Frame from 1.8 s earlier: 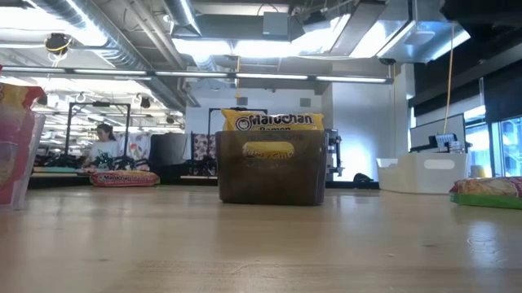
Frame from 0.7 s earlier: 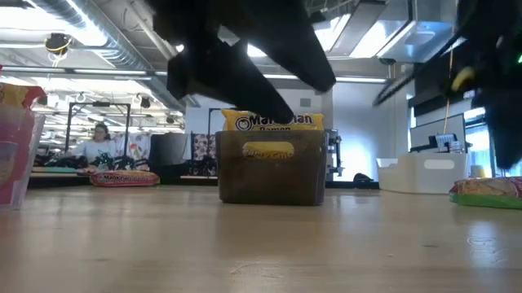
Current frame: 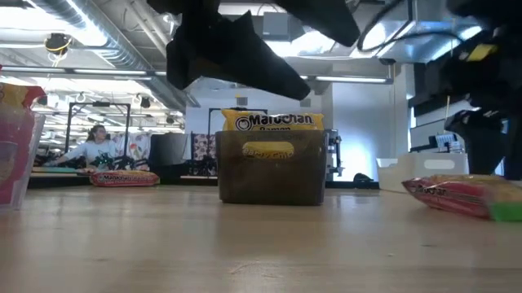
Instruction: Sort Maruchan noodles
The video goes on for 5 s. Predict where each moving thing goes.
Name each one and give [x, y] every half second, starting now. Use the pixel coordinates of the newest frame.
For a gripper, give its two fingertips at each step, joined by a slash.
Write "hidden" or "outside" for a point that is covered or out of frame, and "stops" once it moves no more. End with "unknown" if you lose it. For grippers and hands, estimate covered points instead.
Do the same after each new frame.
pink lime chili shrimp ramen packet: [470, 198] [463, 206] [463, 208] [464, 208] [465, 206] [467, 182] [467, 162] [434, 111] [404, 67] [400, 87] [404, 135]
robot's left gripper: [309, 91]/[354, 40] [325, 73]/[376, 10] [411, 71]/outside [427, 217]/outside [417, 226]/[494, 215] [415, 226]/[490, 216] [418, 220]/[494, 209] [327, 144]/[361, 116] [221, 49]/outside [223, 55]/[212, 7] [224, 55]/[208, 6]
robot's right gripper: [520, 182]/[487, 185] outside/[481, 177] outside/[519, 110] outside outside outside/[508, 210] [480, 143]/[464, 187] [466, 109]/[450, 125] [391, 51]/[388, 52] [396, 97]/[395, 95] [404, 145]/[404, 144]

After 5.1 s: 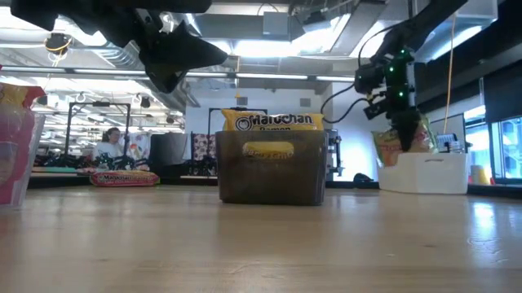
pink lime chili shrimp ramen packet: [405, 145] [382, 149] [376, 158] [372, 166] stops
white plastic bin: [423, 173] [402, 173] [393, 173] stops
robot's left gripper: [224, 55]/[208, 6] [224, 56]/[207, 7] [225, 55]/[208, 7] [224, 55]/[208, 6] [224, 54]/[206, 4] [226, 57]/[210, 9] [255, 64]/[255, 25] [435, 42]/outside outside outside outside
robot's right gripper: [405, 148]/[404, 147] [381, 151]/[381, 151] [382, 165]/[382, 164] [372, 163]/[373, 159] [369, 163]/[369, 159] [369, 154]/[369, 149] [384, 94]/[382, 103] outside outside outside outside

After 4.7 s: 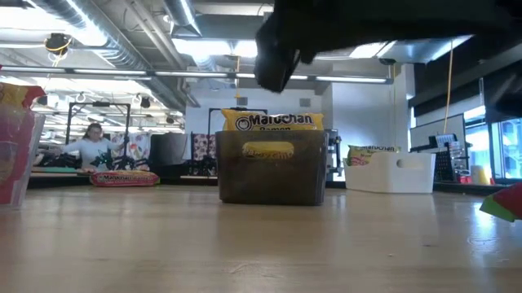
pink lime chili shrimp ramen packet: [510, 202] [510, 202] hidden hidden hidden [514, 208] [511, 154] [454, 81] [410, 80] [398, 118] [385, 156]
robot's left gripper: outside outside outside outside outside outside outside [362, 103]/[412, 46] [255, 49]/outside [234, 39]/outside [236, 45]/outside
robot's right gripper: outside outside outside outside outside outside outside [514, 57]/[498, 69] [376, 77]/[375, 77] [381, 118]/[380, 117] [384, 157]/[383, 155]

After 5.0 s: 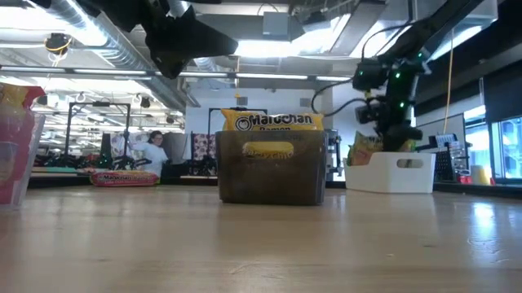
pink lime chili shrimp ramen packet: [125, 178] [125, 178] [125, 178] [125, 178] [125, 178] [125, 178] [125, 178] [138, 180] [141, 182] [135, 186] [115, 192]
robot's left gripper: [236, 45]/outside [232, 39]/outside [231, 38]/outside [240, 38]/outside [179, 110]/[194, 105] [132, 136]/[149, 141] [116, 157]/[126, 164] [127, 168]/[135, 174] [134, 176]/[141, 179] [123, 181]/[127, 182] [131, 164]/[131, 158]
robot's right gripper: [384, 157]/[383, 155] [381, 163]/[377, 157] [381, 162]/[377, 152] [381, 136]/[380, 127] [365, 86]/[365, 91] [366, 65]/[361, 71] [362, 82]/[357, 87] [363, 83]/[356, 90] [368, 80]/[359, 90] [378, 73]/[364, 88] [391, 63]/[374, 85]

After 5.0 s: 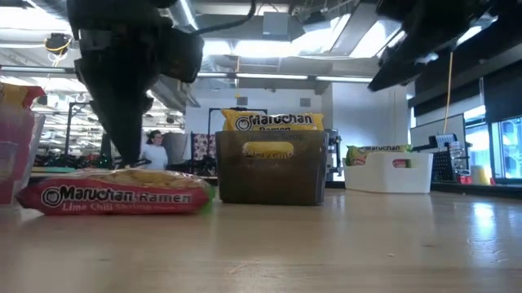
pink lime chili shrimp ramen packet: [115, 192] [148, 202] [259, 221] [326, 232] [334, 231] [355, 229] [375, 226] [382, 177] [389, 128] [396, 78] [392, 115]
robot's left gripper: [131, 164]/[131, 158] [152, 182]/[150, 177] [299, 165]/[326, 151] outside [236, 198]/[261, 182] [241, 252]/[265, 258] [270, 238]/[299, 241] [291, 212]/[321, 211] [237, 169]/[249, 157] [252, 167]/[250, 155] [245, 109]/[242, 85]
robot's right gripper: [391, 63]/[374, 85] [480, 3]/[434, 47] outside/[508, 27] outside/[407, 52] [349, 76]/[336, 142] [337, 161]/[340, 222] [372, 128]/[368, 223] [333, 89]/[330, 174] [373, 80]/[364, 107] [386, 79]/[382, 85] [377, 107]/[377, 106]

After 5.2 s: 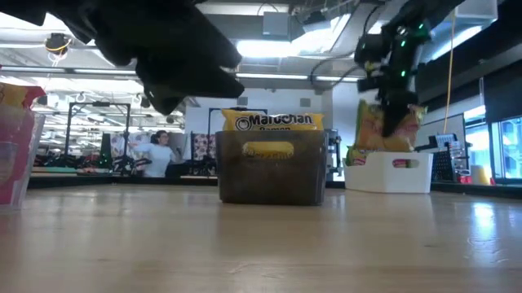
pink lime chili shrimp ramen packet: [390, 130] [388, 158] [385, 165] [391, 166] [397, 166] stops
robot's left gripper: [241, 88]/[238, 60] [243, 89]/[240, 63] [238, 88]/[232, 59] [235, 100]/[228, 70] [222, 80]/[224, 66] [222, 116]/[229, 111] [244, 139]/[250, 136] [259, 176]/[262, 174] [210, 183]/[214, 183] [173, 147]/[176, 149] [192, 174]/[197, 174]
robot's right gripper: [384, 132]/[383, 131] [387, 163]/[384, 162] [385, 158]/[380, 151] [390, 145]/[387, 141] [323, 130]/[324, 131] [287, 146]/[287, 146] [299, 141]/[299, 141] [308, 140]/[308, 140] [313, 143]/[313, 143] [315, 144]/[315, 144] [312, 135]/[312, 135]

